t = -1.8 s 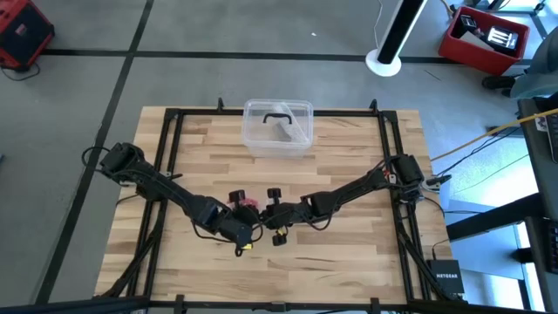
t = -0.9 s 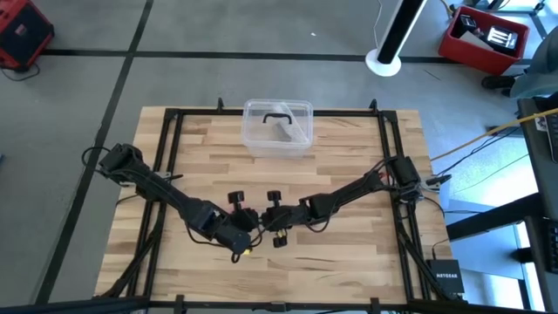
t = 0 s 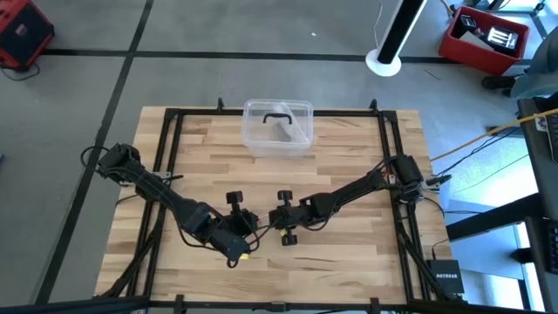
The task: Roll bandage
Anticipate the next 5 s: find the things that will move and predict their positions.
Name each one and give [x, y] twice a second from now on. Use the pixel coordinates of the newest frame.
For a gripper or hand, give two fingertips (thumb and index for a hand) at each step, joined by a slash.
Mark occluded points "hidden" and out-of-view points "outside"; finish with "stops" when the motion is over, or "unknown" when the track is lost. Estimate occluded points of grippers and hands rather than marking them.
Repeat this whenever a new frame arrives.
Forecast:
clear bag with red bandage roll: [253, 228] [258, 231] [266, 247] stops
clear lid with black handle: [277, 121] [277, 121] [277, 121] [277, 121] [277, 121] [276, 120] [276, 119] [261, 126] stops
robot's left gripper: [258, 216]/[258, 216] [251, 204]/[252, 213] [236, 146]/[241, 157] [237, 122]/[244, 130] [237, 119]/[244, 125] [241, 123]/[247, 128] [243, 123]/[249, 130] [247, 124]/[252, 132] [245, 118]/[250, 128] [234, 145]/[235, 156] [235, 141]/[236, 152]
robot's right gripper: [272, 221]/[272, 218] [285, 200]/[285, 187] [300, 144]/[306, 133] [313, 124]/[320, 118] [310, 126]/[317, 121] [307, 129]/[313, 124] [306, 129]/[311, 123] [301, 129]/[305, 120] [301, 130]/[305, 121] [304, 135]/[307, 125] [305, 134]/[309, 124]

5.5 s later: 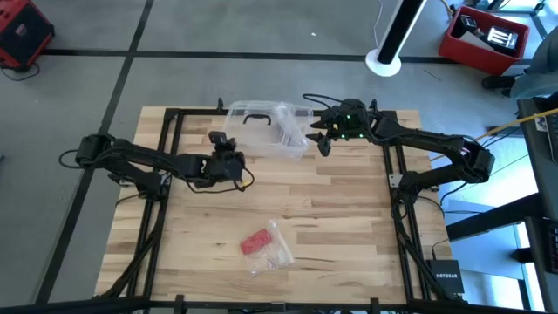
clear lid with black handle: [257, 124] [254, 120] [230, 186] [227, 203] [225, 221] stops
robot's left gripper: [235, 140]/[235, 141] [227, 138]/[228, 140] [206, 191]/[206, 193] [198, 196]/[199, 200] [207, 168]/[212, 177] [247, 219]/[248, 229] [256, 240]/[259, 249] stops
robot's right gripper: [306, 136]/[310, 126] [306, 136]/[310, 127] [310, 143]/[313, 133] [313, 148]/[316, 139] [317, 149]/[319, 139] [313, 215]/[310, 203] [293, 234]/[295, 225] [287, 245]/[289, 239] [290, 247]/[293, 244] [287, 249]/[290, 246] [276, 244]/[278, 240]

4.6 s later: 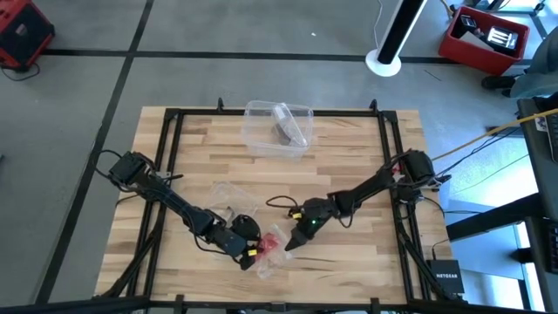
clear bag with red bandage roll: [271, 249] [271, 249] [271, 214] [261, 157] [275, 95] [260, 112] [253, 115] [260, 117] [270, 121] [266, 131] [263, 133]
robot's left gripper: [260, 240]/[262, 250] [260, 240]/[262, 250] [248, 234]/[249, 245] [230, 185]/[231, 197] [218, 165]/[221, 176] [217, 166]/[221, 177] [217, 166]/[221, 177] [217, 166]/[221, 177] [217, 166]/[221, 177] [219, 168]/[223, 179] [219, 171]/[223, 181]
robot's right gripper: [285, 250]/[288, 247] [275, 244]/[277, 240] [273, 227]/[273, 227] [264, 157]/[264, 157] [272, 96]/[272, 96] [259, 106]/[259, 106] [262, 107]/[262, 106] [273, 107]/[273, 107] [271, 113]/[271, 113] [251, 124]/[251, 124] [250, 127]/[252, 125]

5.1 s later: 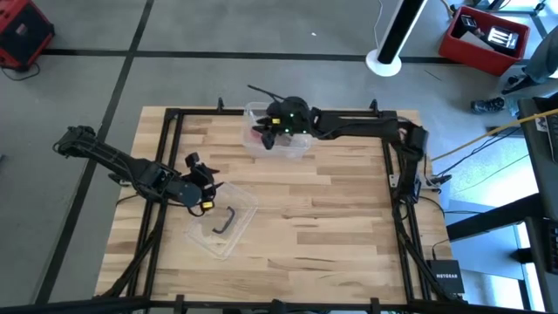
clear lid with black handle: [222, 219] [222, 219] [224, 221] [226, 223] [241, 216] [261, 204] [263, 205] [262, 212] [266, 207] [273, 198] [272, 201]
robot's left gripper: [219, 171]/[223, 182] [220, 188]/[223, 198] [223, 209]/[227, 218] [231, 214]/[233, 224] [235, 217]/[236, 227] [237, 218]/[236, 230] [239, 212]/[238, 224] [240, 216]/[240, 218] [241, 203]/[241, 205] [250, 204]/[251, 206] [250, 206]/[251, 209]
robot's right gripper: [252, 127]/[255, 123] [265, 170]/[266, 158] [259, 229]/[253, 218] [257, 232]/[253, 226] [260, 230]/[260, 229] [277, 226]/[277, 226] [277, 224]/[277, 224] [276, 229]/[276, 227] [292, 229]/[289, 214] [273, 219]/[272, 210] [272, 220]/[271, 211]

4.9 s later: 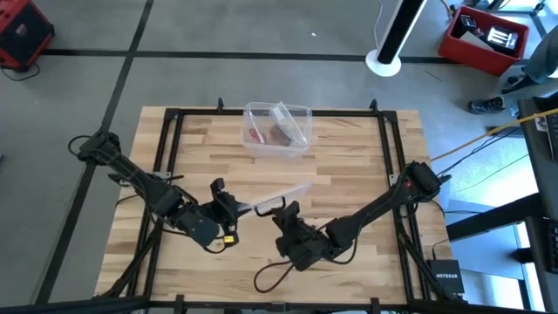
clear lid with black handle: [272, 200] [269, 208] [267, 207] [266, 207] [265, 209] [264, 210] [270, 211] [276, 212] [276, 213] [268, 217] [274, 143]
robot's left gripper: [250, 206]/[251, 208] [252, 209]/[253, 212] [254, 209]/[255, 212] [256, 208]/[256, 210] [256, 208]/[256, 209] [256, 208]/[257, 211] [256, 205]/[256, 205] [262, 202]/[262, 203] [262, 202]/[263, 204] [243, 166]/[248, 176] [208, 144]/[213, 152]
robot's right gripper: [273, 217]/[272, 209] [271, 217]/[270, 210] [272, 223]/[272, 215] [262, 217]/[264, 208] [256, 218]/[257, 213] [257, 222]/[257, 222] [270, 227]/[273, 220] [269, 225]/[274, 216] [271, 218]/[272, 216] [271, 218]/[272, 216] [275, 140]/[276, 139]

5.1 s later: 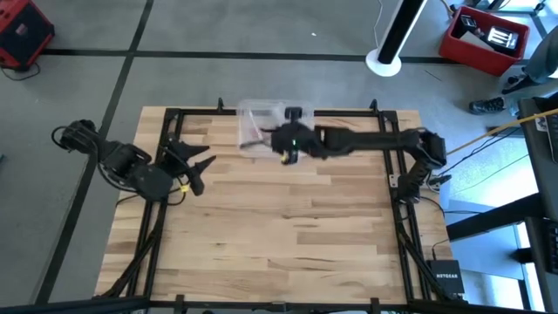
operator's hand: outside outside outside outside outside [295, 309]/[303, 301] [298, 301]/[306, 293] [277, 304]/[284, 297] [261, 297]/[268, 290] [280, 301]/[287, 294] [305, 310]/[314, 303]
robot's left gripper: [209, 146]/[215, 155] [214, 152]/[220, 160] [217, 154]/[223, 163] [217, 154]/[223, 163] [217, 156]/[223, 164] stops
robot's right gripper: [276, 132]/[276, 130] [278, 124]/[278, 122] [276, 125]/[276, 123] [270, 128]/[271, 125] [268, 129]/[270, 121] [271, 108]/[275, 99] [277, 115]/[281, 107] [260, 106]/[265, 98] [240, 109]/[245, 102] [244, 111]/[248, 103] [277, 109]/[281, 101]

